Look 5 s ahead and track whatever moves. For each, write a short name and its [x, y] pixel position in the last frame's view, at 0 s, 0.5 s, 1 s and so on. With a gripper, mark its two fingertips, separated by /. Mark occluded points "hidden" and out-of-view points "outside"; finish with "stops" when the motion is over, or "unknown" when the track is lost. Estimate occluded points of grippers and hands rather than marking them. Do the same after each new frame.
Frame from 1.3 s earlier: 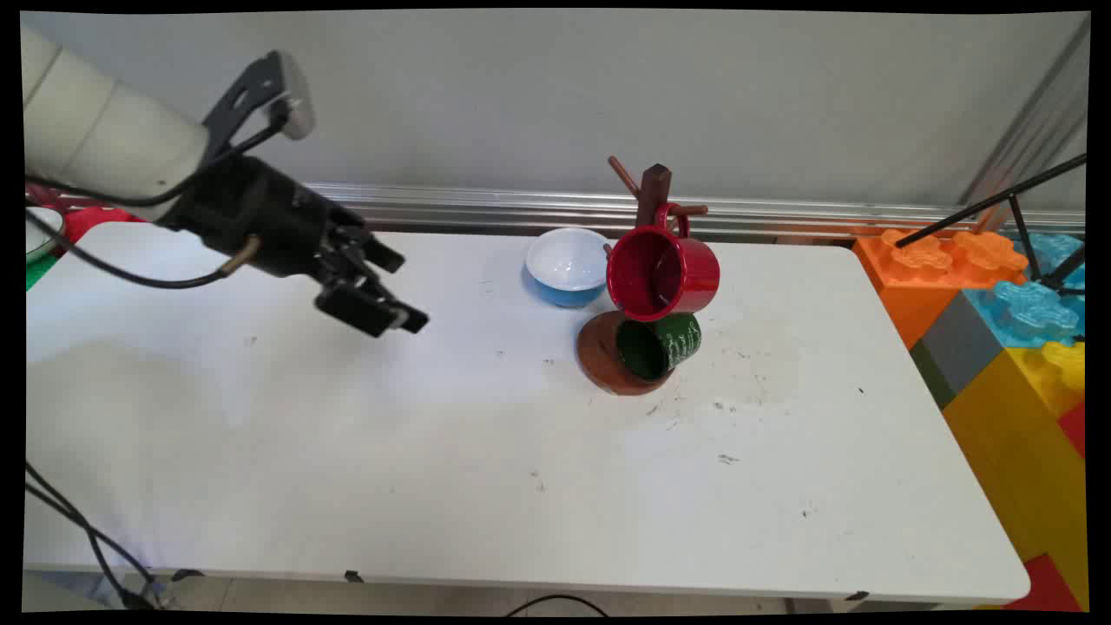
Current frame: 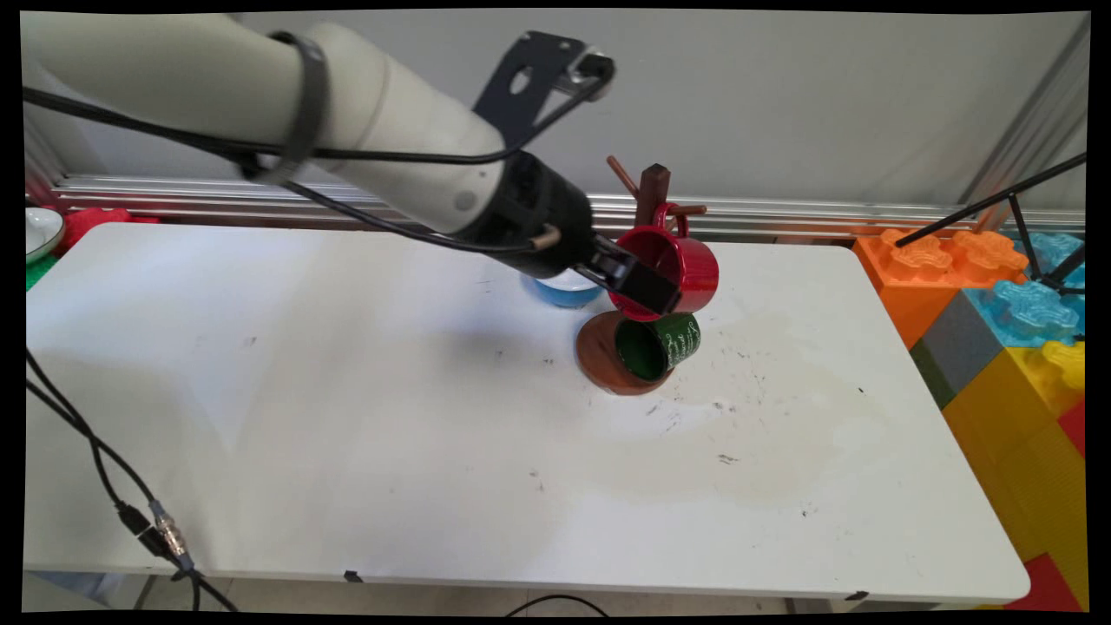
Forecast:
red mug: [663, 271] [663, 271] [663, 271] [664, 271] [678, 270] [695, 264] [718, 261] [701, 265] [619, 279] [516, 289] [466, 300]
black robot gripper: [672, 302]/[637, 262] [715, 306]/[675, 268] [733, 312]/[691, 274] [725, 312]/[700, 285] [721, 302]/[712, 291] [737, 299]/[728, 288] [759, 304]/[751, 294] [737, 314]/[730, 302] [635, 332]/[635, 318] [518, 339]/[521, 326] [462, 343]/[465, 332]

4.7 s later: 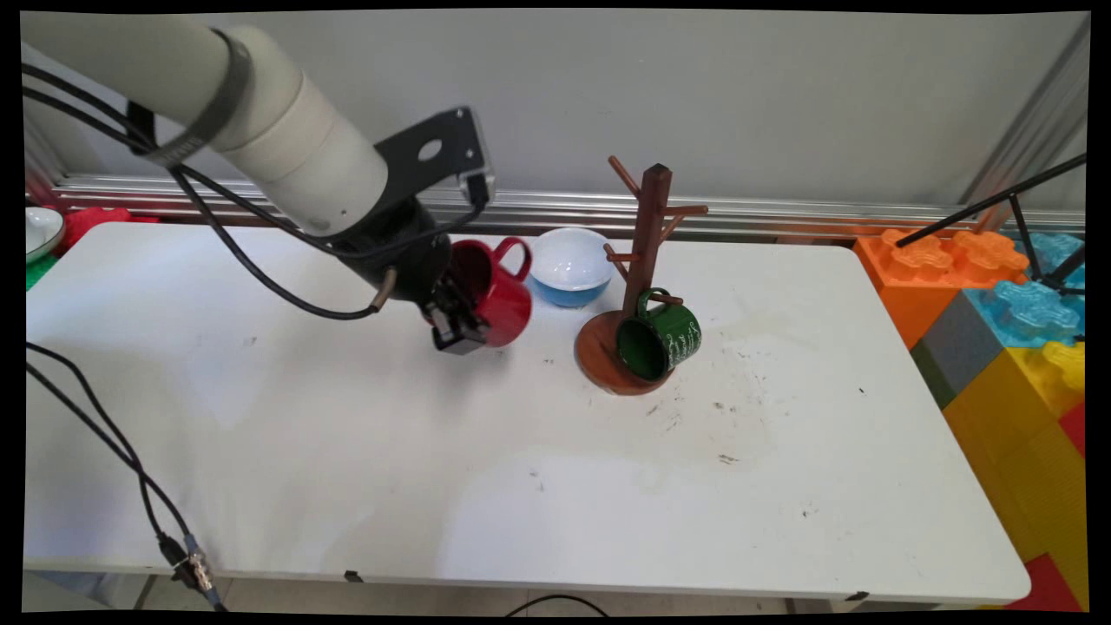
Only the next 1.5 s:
red mug: [481, 292] [460, 304] [467, 307] [481, 315]
black robot gripper: [479, 340]/[483, 328] [455, 344]/[459, 333] [460, 342]/[464, 332] [474, 346]/[478, 334]

